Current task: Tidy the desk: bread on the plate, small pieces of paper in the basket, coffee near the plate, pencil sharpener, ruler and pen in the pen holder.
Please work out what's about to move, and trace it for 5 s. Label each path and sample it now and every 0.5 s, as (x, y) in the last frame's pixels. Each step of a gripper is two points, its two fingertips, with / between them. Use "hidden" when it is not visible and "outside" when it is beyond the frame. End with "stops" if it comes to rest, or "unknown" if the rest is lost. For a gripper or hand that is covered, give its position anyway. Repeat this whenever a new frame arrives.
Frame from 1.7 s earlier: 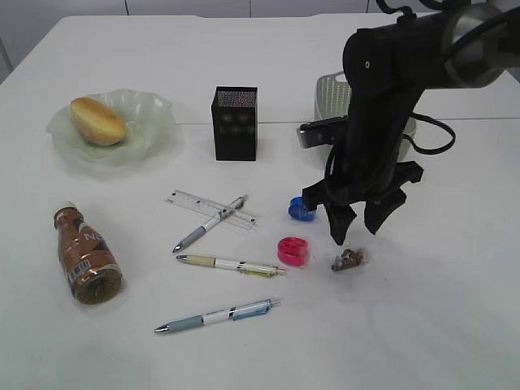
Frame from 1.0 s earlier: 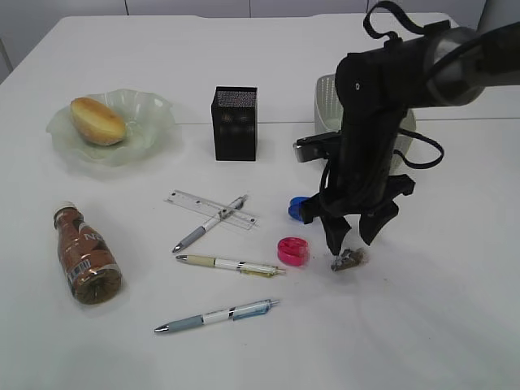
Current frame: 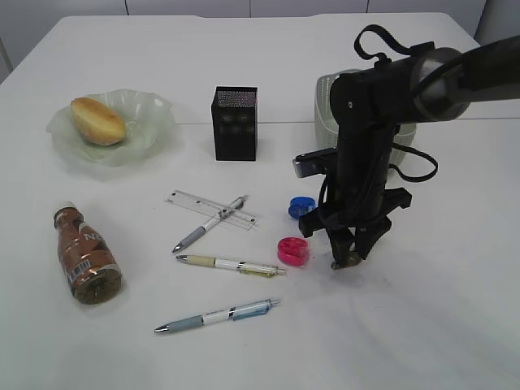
small crumpled paper scrap: (347, 260) (344, 260) (338, 248) (327, 217) (325, 134) (362, 93) (356, 91) (354, 105) (353, 123) (348, 128) (343, 132)
robot's right gripper: (338, 264)/(357, 257) (347, 260)/(349, 259) (343, 239)/(343, 239) (332, 211)/(332, 211) (330, 129)/(330, 129) (373, 87)/(373, 87) (366, 87)/(366, 87) (360, 86)/(363, 86) (350, 81)/(375, 83) (362, 67)/(389, 69) (408, 74)/(442, 72)

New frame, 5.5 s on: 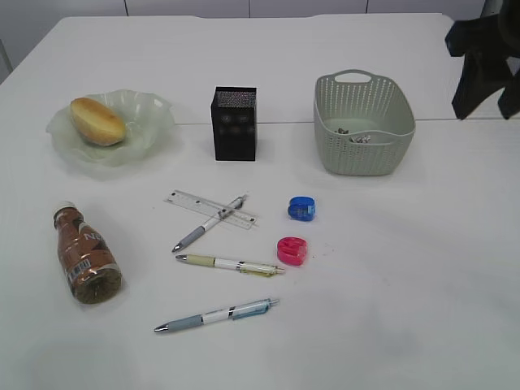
brown coffee bottle: (87, 254) (87, 254) (87, 254) (87, 254) (87, 254) (88, 254) (88, 255) (89, 256) (68, 248) (56, 227) (41, 208)
robot's left gripper: outside outside/(37, 153) (21, 209)/(61, 194) (44, 222)/(81, 207) (52, 242)/(92, 225) (59, 240)/(98, 222) (65, 255)/(103, 236) (74, 255)/(97, 244) (63, 247)/(85, 241) (60, 211)/(81, 210) (43, 188)/(65, 187)
robot's right gripper: (461, 109)/(501, 109) (459, 121)/(499, 121) (458, 121)/(498, 122) (457, 121)/(497, 122) (459, 121)/(499, 122) stops

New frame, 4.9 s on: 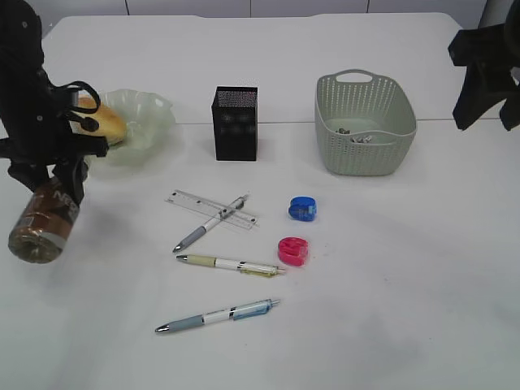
brown coffee bottle: (48, 213) (21, 193) (8, 146) (24, 156) (40, 166) (53, 172) (63, 172) (73, 172) (78, 174) stops
robot's left gripper: (53, 202)/(75, 201) (18, 175)/(41, 175) outside/(20, 137) (14, 97)/(34, 96) (33, 141)/(52, 140) (48, 152)/(66, 151) (60, 163)/(77, 162) (64, 163)/(81, 162) (69, 163)/(98, 164) (62, 141)/(93, 145) (40, 106)/(74, 111)
robot's right gripper: (462, 121)/(502, 121) (463, 121)/(503, 121) (463, 121)/(503, 121) (472, 121)/(512, 119) (476, 121)/(516, 118) stops

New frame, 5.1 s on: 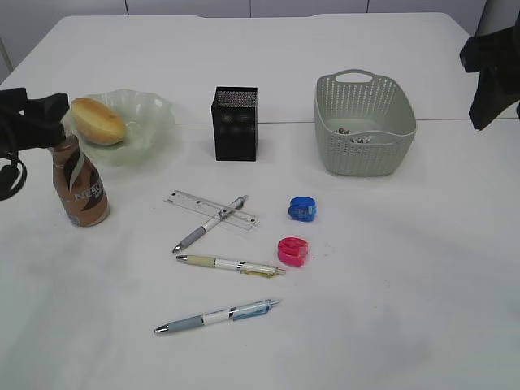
robot's left gripper: (34, 99)/(68, 103) outside/(11, 97) outside outside outside stops
robot's right gripper: (480, 120)/(518, 117) (465, 117)/(505, 117) (451, 116)/(491, 119) (451, 116)/(491, 119) (421, 140)/(460, 142) (333, 149)/(361, 139) (328, 198)/(340, 179) (323, 205)/(329, 184) (307, 207)/(311, 186) (302, 199)/(305, 177) (304, 203)/(303, 181)

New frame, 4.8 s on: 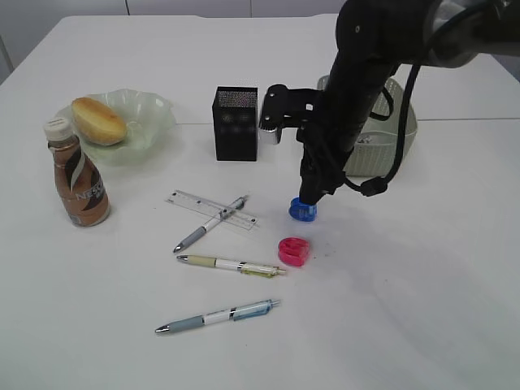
blue pencil sharpener: (302, 209) (302, 209) (302, 209) (302, 209) (302, 209) (302, 209) (302, 209) (302, 209) (303, 208) (303, 208) (300, 194)
robot's right gripper: (305, 202)/(305, 180) (298, 206)/(297, 184) (300, 214)/(298, 193) (304, 221)/(302, 200) (301, 217)/(299, 195) (300, 220)/(298, 198) (299, 217)/(298, 202) (299, 217)/(299, 206) (292, 223)/(294, 213) (291, 221)/(297, 214) (287, 186)/(297, 182)

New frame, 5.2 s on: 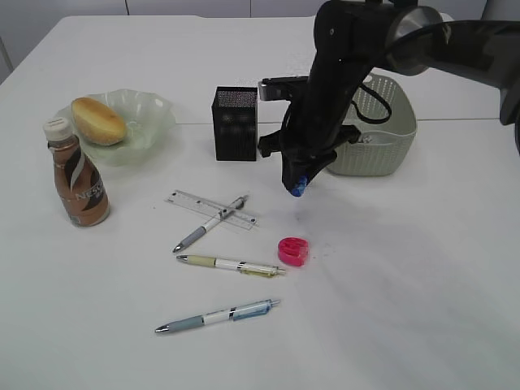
blue pencil sharpener: (298, 185) (298, 167) (296, 102) (273, 53) hidden hidden hidden hidden hidden hidden hidden
robot's right gripper: (286, 185)/(298, 183) (288, 165)/(301, 164) (281, 93)/(294, 92) (258, 44)/(271, 44) (234, 71)/(245, 69) (231, 75)/(242, 73) (229, 74)/(242, 72) (226, 83)/(246, 80) (226, 63)/(247, 59) (250, 70)/(274, 67) (288, 138)/(314, 134)

